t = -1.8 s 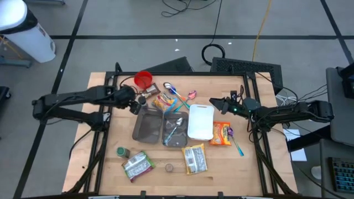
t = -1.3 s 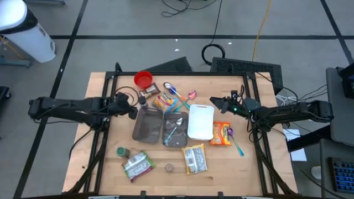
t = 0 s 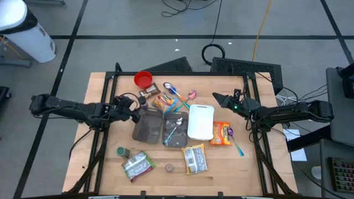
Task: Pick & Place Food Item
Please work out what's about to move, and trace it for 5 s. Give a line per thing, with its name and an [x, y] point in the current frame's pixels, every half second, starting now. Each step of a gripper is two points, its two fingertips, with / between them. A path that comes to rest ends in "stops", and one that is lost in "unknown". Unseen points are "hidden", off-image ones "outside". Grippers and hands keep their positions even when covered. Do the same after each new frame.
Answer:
purple spice bottle with black cap: [143, 103] [143, 103] [143, 103] [144, 103] [144, 103] [145, 100] [147, 93] [150, 87] [174, 98] [186, 97] [187, 99]
robot's left gripper: [135, 102]/[142, 107] [137, 97]/[144, 103] [140, 98]/[146, 103] [142, 98]/[148, 104] [144, 99]/[150, 104] [145, 98]/[149, 102] [148, 86]/[152, 92] [151, 81]/[153, 87] [176, 92]/[177, 97] [188, 91]/[190, 98] [190, 94]/[192, 100]
robot's right gripper: [212, 93]/[213, 93] [212, 93]/[213, 93] [212, 93]/[213, 93] [212, 94]/[213, 94] [212, 94]/[213, 94] [212, 93]/[213, 93] [212, 93]/[213, 93] [213, 91]/[213, 90] [201, 96]/[200, 91] [192, 105]/[191, 98] [188, 104]/[188, 96]

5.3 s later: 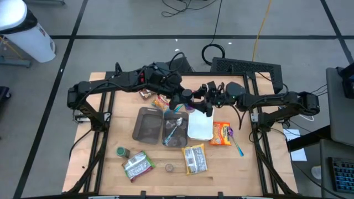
purple spice bottle with black cap: [188, 101] [188, 101] [188, 100] [188, 100] [188, 99] [189, 97] [192, 93] [195, 88] [196, 87] [197, 85] [198, 83]
robot's left gripper: [190, 95]/[192, 101] [190, 95]/[192, 101] [190, 96]/[191, 102] [190, 94]/[192, 102] [190, 89]/[193, 98] [185, 82]/[188, 91] [178, 86]/[181, 95] [189, 89]/[192, 98] [197, 89]/[199, 98] [200, 89]/[202, 98] [201, 88]/[203, 97]
robot's right gripper: [188, 103]/[186, 95] [188, 102]/[186, 95] [188, 101]/[187, 96] [187, 101]/[187, 96] [187, 101]/[187, 96] [188, 100]/[187, 95] [194, 91]/[193, 86] [195, 89]/[194, 85] [196, 88]/[194, 83] [197, 87]/[195, 82] [198, 85]/[196, 80]

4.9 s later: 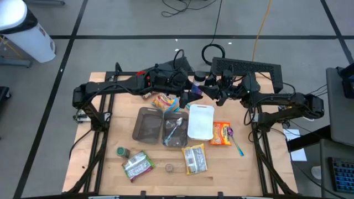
purple spice bottle with black cap: [198, 83] [198, 83] [199, 83] [199, 83] [199, 83] [198, 83] [194, 85] [191, 88] stops
robot's left gripper: [201, 88]/[203, 97] [201, 89]/[203, 98] [201, 89]/[203, 97] [201, 90]/[202, 96] [201, 90]/[202, 96] [200, 92]/[201, 98] [195, 94]/[197, 100] [190, 94]/[191, 101] [188, 95]/[189, 102] stops
robot's right gripper: [198, 85]/[196, 80] [199, 85]/[197, 79] [199, 85]/[197, 79] [199, 85]/[197, 79] [199, 85]/[197, 79] [200, 84]/[197, 77] [201, 83]/[199, 74] [202, 77]/[199, 68] [190, 85]/[188, 76] [192, 88]/[190, 80] [192, 88]/[189, 79]

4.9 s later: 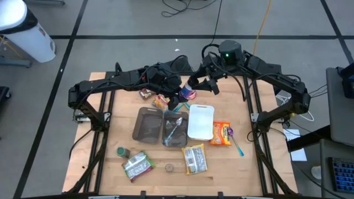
purple spice bottle with black cap: [189, 88] [189, 88] [189, 89] [189, 89] [194, 88] [197, 95] [197, 110] [196, 113] [195, 112] stops
robot's left gripper: [186, 93]/[188, 100] [187, 93]/[188, 100] [187, 94]/[188, 100] [187, 92]/[189, 100] [175, 79]/[177, 87] [155, 70]/[158, 79] [146, 75]/[150, 83] [147, 75]/[150, 84] [159, 87]/[161, 94] [162, 90]/[163, 97] [162, 90]/[163, 97]
robot's right gripper: [192, 88]/[190, 79] [191, 87]/[190, 80] [192, 88]/[191, 82] [192, 88]/[191, 81] [194, 88]/[194, 82] [197, 95]/[197, 89] [196, 111]/[198, 105] [195, 112]/[198, 106] [193, 111]/[195, 105] stops

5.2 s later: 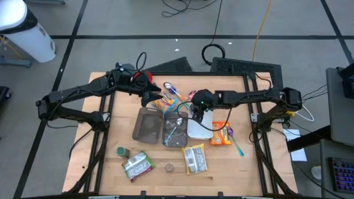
robot's left gripper: [162, 90]/[163, 97] [162, 90]/[163, 97] [162, 90]/[163, 97] [162, 90]/[163, 97] [162, 90]/[163, 97] [157, 86]/[158, 93] [142, 78]/[143, 86] stops
robot's right gripper: [192, 110]/[194, 104] [191, 110]/[194, 105] [191, 111]/[194, 104] [191, 111]/[195, 104] [191, 110]/[195, 102] [193, 101]/[197, 93] [195, 91]/[199, 84] stops

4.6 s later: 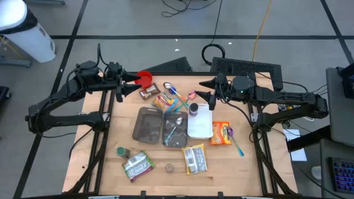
robot's left gripper: [142, 77]/[142, 85] [142, 77]/[142, 85] [141, 74]/[142, 82] [140, 65]/[140, 72] [139, 61]/[139, 69] [152, 71]/[155, 79] [152, 79]/[156, 85] [142, 80]/[147, 87] [154, 88]/[156, 95] [164, 79]/[169, 86] [165, 86]/[172, 94]
robot's right gripper: [195, 92]/[199, 84] [195, 92]/[199, 84] [195, 91]/[198, 83] [196, 81]/[199, 74] [195, 80]/[199, 72] [191, 79]/[194, 73] [193, 77]/[197, 71] [190, 78]/[194, 72] [190, 82]/[194, 77] [191, 82]/[194, 77] [206, 72]/[213, 67]

